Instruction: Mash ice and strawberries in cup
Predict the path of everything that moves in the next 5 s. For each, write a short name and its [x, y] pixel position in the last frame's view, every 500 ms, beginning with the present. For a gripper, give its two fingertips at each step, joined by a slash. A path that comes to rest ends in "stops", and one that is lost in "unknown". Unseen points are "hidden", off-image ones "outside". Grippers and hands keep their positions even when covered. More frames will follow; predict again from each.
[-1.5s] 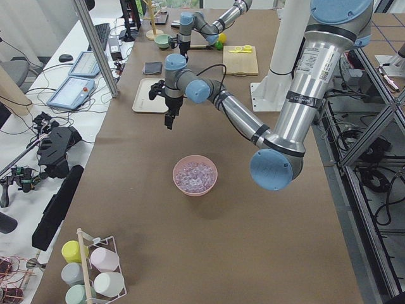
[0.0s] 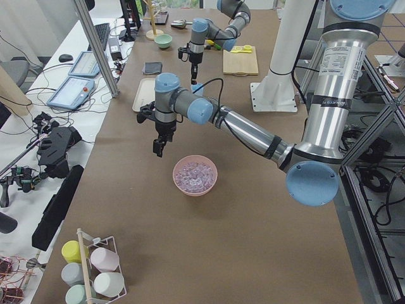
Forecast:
metal muddler with black tip: [197, 47] [197, 47] [197, 47] [197, 47] [197, 47] [197, 47] [197, 47] [195, 45] [193, 43] [190, 43] [188, 45]
robot's left gripper: [160, 156]/[169, 143] [160, 155]/[169, 141] [159, 157]/[168, 143] [155, 173]/[165, 158] [161, 182]/[170, 164] [164, 182]/[173, 164] [163, 179]/[171, 161] [163, 177]/[171, 158] [163, 175]/[171, 157] [163, 176]/[171, 158] [163, 179]/[171, 160]
robot's right gripper: [193, 84]/[193, 82] [195, 85]/[195, 83] [193, 78]/[193, 72] [190, 52]/[191, 46] [193, 44]/[193, 38] [193, 48]/[193, 41] [192, 49]/[192, 45] [192, 50]/[192, 47] [187, 45]/[187, 43] [180, 41]/[179, 40] [182, 42]/[180, 41]

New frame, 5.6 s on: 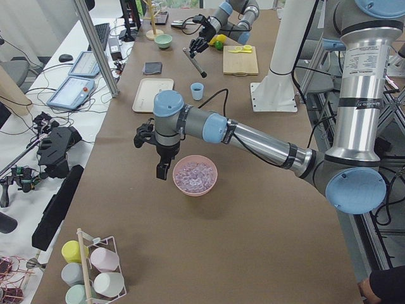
metal muddler with black tip: [195, 63] [191, 68] [188, 73] [189, 75] [190, 78] [189, 78] [189, 78] [188, 77] [187, 71] [186, 65] [187, 57]
robot's right gripper: [190, 57]/[187, 56] [183, 66]/[181, 65] [184, 66]/[182, 66] [186, 69]/[184, 69] [186, 74]/[184, 73] [183, 70]/[181, 69] [182, 70]/[180, 69] [184, 74]/[182, 73] [184, 75]/[182, 74] [181, 63]/[179, 63] [178, 53]/[177, 53]

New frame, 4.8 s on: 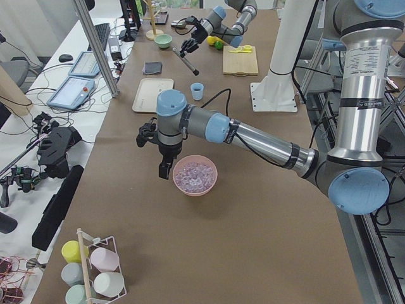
metal muddler with black tip: [185, 61] [189, 52] [192, 44] [192, 44] [193, 45] [193, 46] stops
robot's left gripper: [166, 178]/[174, 159] [165, 179]/[173, 160] [164, 178]/[172, 160] [163, 178]/[171, 160] [162, 178]/[171, 160] [162, 176]/[170, 158] [161, 174]/[169, 157] [160, 173]/[169, 156] [157, 176]/[164, 157] [149, 190]/[156, 169] [158, 207]/[165, 184]
robot's right gripper: [180, 57]/[178, 56] [178, 46]/[177, 45] [185, 45]/[186, 43] [190, 49]/[190, 47] [188, 48]/[188, 46] [187, 49]/[188, 47] [188, 50]/[188, 48] [187, 51]/[187, 46] [180, 34]/[182, 28] [188, 9]/[188, 4] [199, 2]/outside

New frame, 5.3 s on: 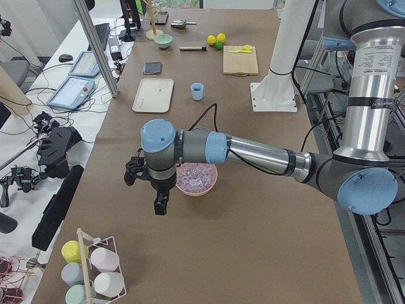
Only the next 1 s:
robot's left gripper: [163, 212]/[169, 189] [168, 219]/[173, 196] [171, 222]/[175, 198]

